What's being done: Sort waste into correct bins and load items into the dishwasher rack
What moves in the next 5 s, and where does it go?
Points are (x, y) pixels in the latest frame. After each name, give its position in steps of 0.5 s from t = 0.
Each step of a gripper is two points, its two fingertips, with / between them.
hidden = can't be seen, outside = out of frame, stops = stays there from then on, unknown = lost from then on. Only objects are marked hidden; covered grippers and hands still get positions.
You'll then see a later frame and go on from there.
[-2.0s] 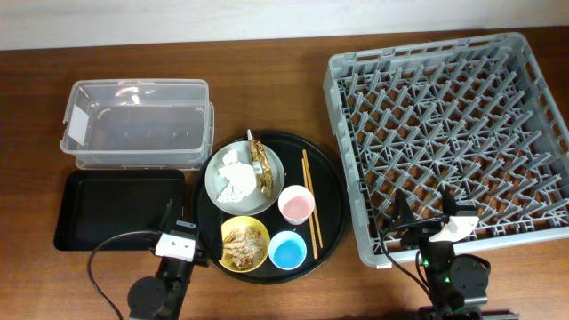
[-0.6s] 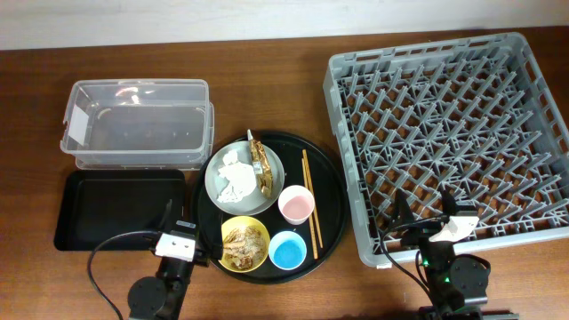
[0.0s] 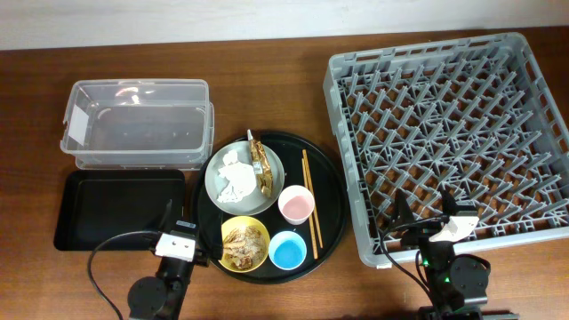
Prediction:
pink cup: (296, 204) (296, 204) (296, 204) (296, 204) (296, 204) (296, 204) (296, 204) (296, 205) (297, 205) (298, 205) (308, 180)
robot's left gripper: (173, 201)/(221, 212) (173, 201)/(221, 212) (173, 201)/(221, 212) (173, 201)/(221, 212) (173, 201)/(221, 212) (187, 196)/(233, 215) (186, 193)/(235, 221) (214, 178)/(255, 197) (275, 200)/(288, 203) (282, 200)/(282, 200) (283, 171)/(283, 171)
robot's right gripper: (400, 191)/(443, 192) (400, 191)/(443, 192) (400, 191)/(443, 192) (400, 191)/(443, 192) (400, 191)/(443, 192) (389, 194)/(430, 189) (387, 220)/(425, 203) (390, 214)/(433, 215) (387, 228)/(430, 231) (387, 229)/(430, 231) (361, 225)/(387, 198)

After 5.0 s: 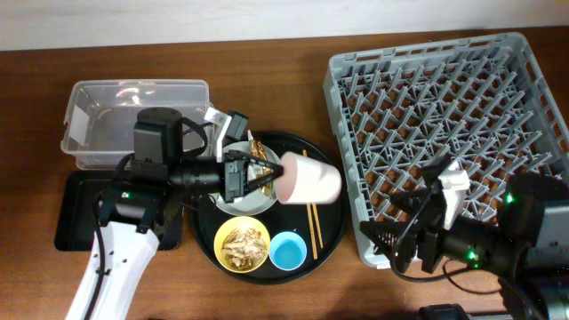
pink cup: (308, 180) (309, 206) (341, 198) (428, 181) (413, 198) (408, 204) stops
blue cup: (287, 251) (287, 251) (287, 251) (287, 251) (287, 251) (288, 248) (294, 231) (306, 201) (318, 211) stops
robot's left gripper: (283, 171)/(283, 171) (287, 189)/(287, 189) (287, 178)/(287, 193) (245, 186)/(273, 186) (255, 203)/(285, 212) (268, 218)/(292, 230) (278, 231)/(278, 231) (290, 192)/(290, 192) (302, 189)/(302, 189) (301, 187)/(301, 187) (303, 183)/(303, 183)
robot's right gripper: (361, 225)/(387, 198) (328, 237)/(332, 199) (328, 226)/(333, 204) (420, 199)/(444, 205) (397, 201)/(432, 210) (398, 189)/(437, 194) (403, 205)/(444, 207) (388, 223)/(425, 213) (355, 232)/(365, 195) (338, 239)/(337, 212) (332, 247)/(329, 214)

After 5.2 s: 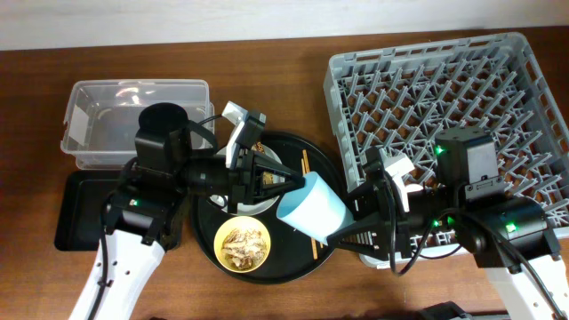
blue cup: (314, 208) (367, 188) (416, 190) (446, 196) (456, 197) stops
yellow bowl: (243, 244) (243, 244) (243, 244) (243, 244) (243, 244) (241, 243) (226, 232) (182, 194) (167, 183) (150, 188) (174, 201)
food scraps: (243, 247) (243, 247) (243, 247) (243, 247) (243, 247) (243, 247) hidden (177, 198) (157, 198) (138, 214) (137, 214)
robot's left gripper: (303, 182)/(303, 182) (272, 183)/(295, 190) (251, 181)/(281, 188) (250, 185)/(280, 192) (244, 210)/(271, 214) (262, 240)/(272, 241) (265, 234)/(265, 234) (197, 182)/(197, 182) (170, 164)/(170, 164) (145, 173)/(145, 173) (150, 173)/(150, 173)
robot's right gripper: (329, 238)/(328, 216) (371, 215)/(384, 207) (454, 204)/(477, 216) (448, 191)/(479, 207) (416, 182)/(449, 189) (406, 228)/(446, 218) (401, 226)/(440, 218) stops

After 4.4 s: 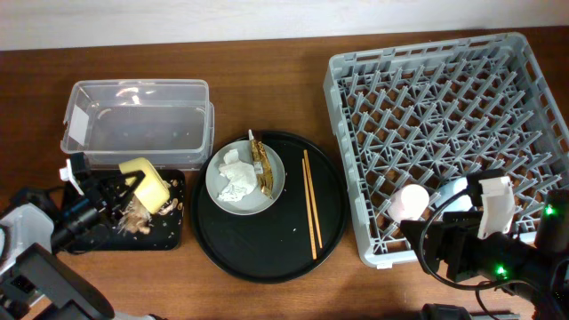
yellow bowl: (145, 185) (169, 198) (194, 212) (218, 225) (246, 249) stops
crumpled white napkin: (236, 178) (236, 178) (236, 178) (236, 178) (236, 178) (236, 178) hidden hidden hidden (182, 132) (182, 132)
gold wrapper: (260, 165) (260, 165) (260, 165) (260, 165) (260, 165) (260, 165) (260, 165) (260, 165) (260, 165) (255, 158) (233, 140)
robot's left gripper: (144, 172)/(144, 172) (145, 172)/(145, 172) (174, 178)/(174, 178) (241, 220)/(241, 220) (251, 245)/(277, 249) (226, 177)/(262, 179) (240, 190)/(240, 190) (187, 123)/(187, 123) (229, 140)/(255, 141) (261, 173)/(261, 173) (217, 127)/(217, 127)

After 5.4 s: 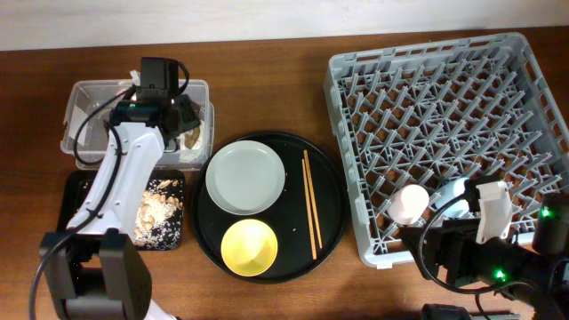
yellow bowl: (249, 248) (249, 248) (249, 248) (249, 248) (249, 248) (249, 248) (249, 248) (249, 248) (249, 248) (252, 248) (276, 225)
robot's left gripper: (161, 127)/(189, 115) (188, 168)/(237, 171) (172, 192)/(232, 208) (148, 187)/(206, 204) (179, 197)/(227, 213) (187, 200)/(232, 218) stops
robot's right gripper: (401, 233)/(440, 226) (398, 231)/(443, 222) (398, 231)/(443, 222) (398, 231)/(443, 222) (398, 231)/(443, 222) (398, 230)/(443, 222) (396, 227)/(439, 216) (365, 250)/(398, 231) (276, 238)/(312, 224) (277, 244)/(287, 242) (304, 221)/(305, 221)

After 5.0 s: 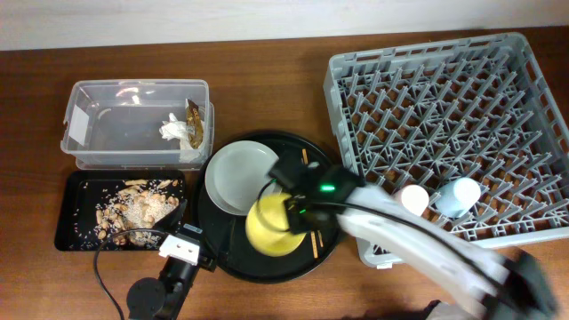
yellow bowl: (276, 225) (409, 123) (426, 117) hidden hidden (383, 141) (383, 141) (383, 141) (383, 141) hidden hidden
wooden chopstick: (309, 209) (309, 209) (309, 209) (309, 209) (309, 209) (310, 208) (311, 205) (310, 205) (318, 190) (360, 133) (361, 146)
robot's right gripper: (304, 221)/(305, 221) (453, 133)/(454, 133) (440, 120)/(440, 120) (398, 155)/(417, 145) (306, 196)/(326, 191) (293, 219)/(306, 216) (298, 225)/(310, 221) (303, 220)/(314, 215) (314, 208)/(314, 208) (368, 149)/(369, 149) (320, 183)/(341, 175)

